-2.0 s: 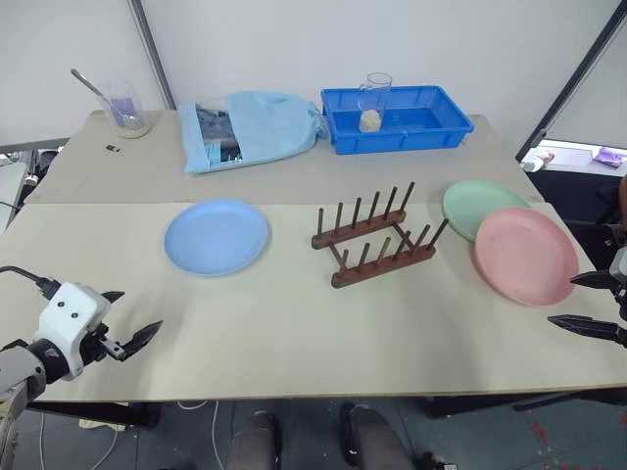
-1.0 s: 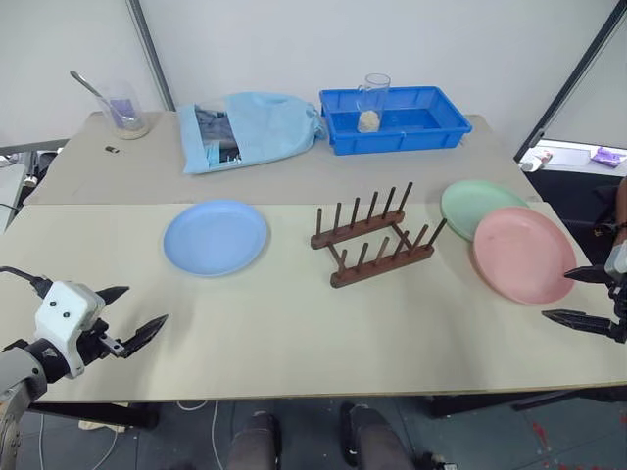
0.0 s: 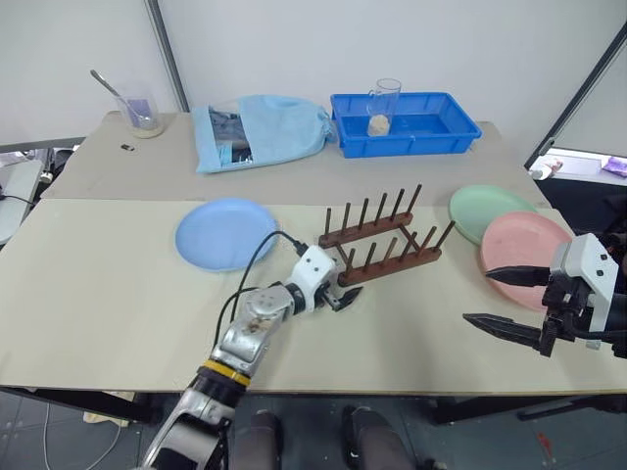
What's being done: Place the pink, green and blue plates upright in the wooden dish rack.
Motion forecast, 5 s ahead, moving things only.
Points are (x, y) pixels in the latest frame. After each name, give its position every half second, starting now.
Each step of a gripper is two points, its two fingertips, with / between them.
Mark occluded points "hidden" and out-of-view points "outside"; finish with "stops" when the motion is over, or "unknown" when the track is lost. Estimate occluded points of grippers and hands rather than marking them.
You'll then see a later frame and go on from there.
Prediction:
wooden dish rack: (382, 241) (379, 233) (391, 269) (405, 264) (400, 259) (396, 255) (393, 244) (395, 237) (398, 230) stops
left gripper: (338, 266)/(363, 287) (349, 273)/(362, 281) (343, 289)/(348, 305) (346, 268)/(351, 304) (348, 273)/(353, 297) (350, 277)/(355, 291) (346, 268)/(352, 287) (340, 260)/(348, 295) (335, 252)/(344, 302) (346, 250)/(353, 302) (355, 247)/(361, 303)
right gripper: (484, 273)/(461, 315) (484, 279)/(459, 320) (494, 310)/(472, 353) (485, 311)/(463, 355) (461, 298)/(446, 327) (438, 284)/(428, 299) (442, 277)/(428, 293) (461, 277)/(439, 301) (481, 276)/(450, 310) (494, 274)/(468, 298) (495, 272)/(482, 285)

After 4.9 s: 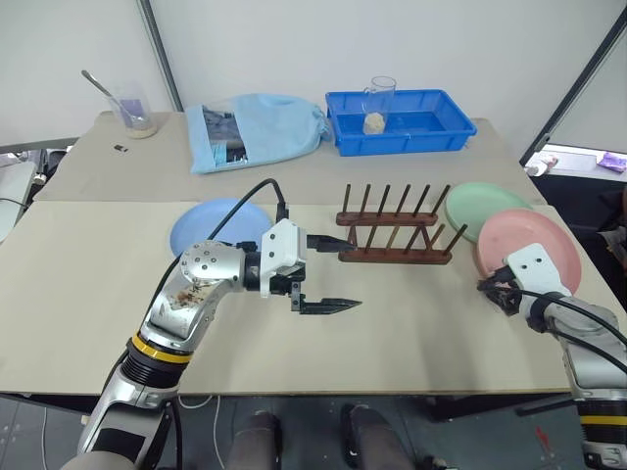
pink plate: (529, 258) (544, 250) (508, 162) (479, 141) (471, 165) (465, 175) (460, 193) (456, 196) stops
green plate: (490, 214) (490, 214) (495, 216) (497, 217) (494, 216) (494, 215) (494, 215) (491, 215) (489, 211) (493, 205) (509, 199)
left gripper: (357, 247)/(362, 303) (348, 249)/(355, 303) (336, 235)/(345, 290) (335, 227)/(341, 283) (344, 226)/(347, 284) (348, 224)/(349, 284) (349, 200)/(358, 259) (345, 196)/(361, 251) (347, 199)/(363, 253) (345, 198)/(363, 251) (334, 196)/(353, 248)
right gripper: (493, 273)/(479, 287) (503, 267)/(493, 279) (496, 174)/(496, 184) (489, 137)/(493, 145) (486, 148)/(490, 155) (479, 152)/(483, 157) (482, 143)/(485, 157) (509, 195)/(491, 220) (510, 230)/(487, 260) (496, 229)/(480, 254) (498, 230)/(487, 249)

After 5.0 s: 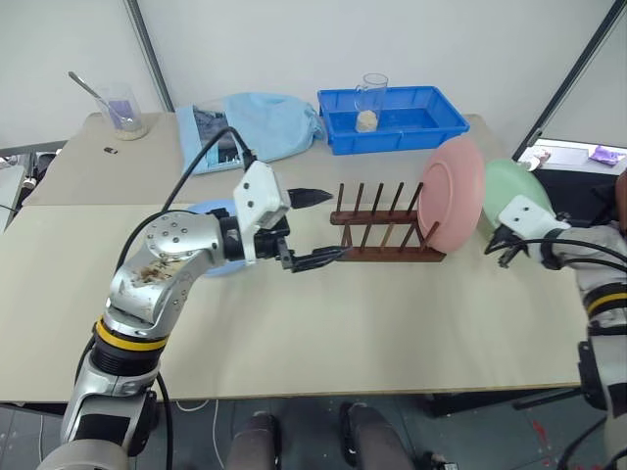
pink plate: (452, 195) (458, 197) (458, 196) (456, 196) (458, 197) (458, 197) (466, 198) (476, 200) (480, 201) (486, 202) (487, 203)
green plate: (509, 199) (466, 115) (424, 119) (414, 156) (421, 156) (418, 163) (416, 177) (413, 192) (413, 195) (418, 196) (418, 196)
blue plate: (214, 237) (219, 236) (220, 236) (218, 236) (218, 236) (218, 236) (218, 236) (218, 236) (220, 235) (222, 234) (239, 239)
left gripper: (334, 196)/(353, 248) (311, 199)/(329, 250) (305, 205)/(320, 257) (313, 211)/(328, 264) (316, 209)/(331, 261) (308, 194)/(328, 244) (303, 193)/(324, 242) (297, 198)/(318, 244) (253, 214)/(270, 249) (211, 241)/(213, 260) (198, 249)/(200, 262)
right gripper: (498, 230)/(487, 249) (461, 146)/(460, 158) (426, 144)/(430, 150) (419, 177)/(423, 181) (427, 176)/(431, 179) (424, 177)/(429, 180) (438, 164)/(433, 172) (462, 142)/(442, 158) (447, 157)/(429, 194) (396, 185)/(390, 235) (382, 192)/(378, 247)

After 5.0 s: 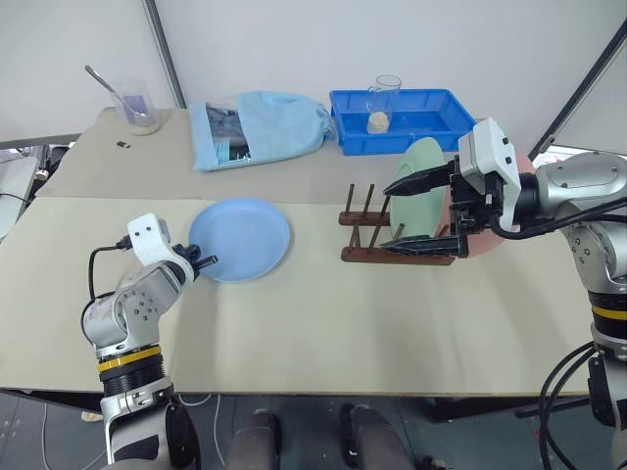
blue plate: (239, 239) (263, 174) (265, 162) (264, 169) (277, 158) (290, 102) (332, 133) (367, 163) (368, 174) (366, 194) (370, 194)
left gripper: (198, 249)/(200, 262) (214, 179)/(215, 192) (214, 167)/(216, 180) (205, 164)/(208, 175) (185, 139)/(198, 152) (203, 198)/(238, 230) (241, 197)/(270, 236) (273, 191)/(298, 236) (278, 182)/(304, 227) (282, 180)/(308, 225) (294, 190)/(316, 238)
right gripper: (382, 192)/(378, 247) (318, 178)/(315, 234) (288, 186)/(298, 200) (287, 208)/(294, 210) (296, 197)/(300, 200) (305, 156)/(300, 162) (333, 170)/(333, 176) (357, 183)/(361, 188) (359, 183)/(362, 188) (352, 171)/(384, 164) (490, 130)/(503, 124)

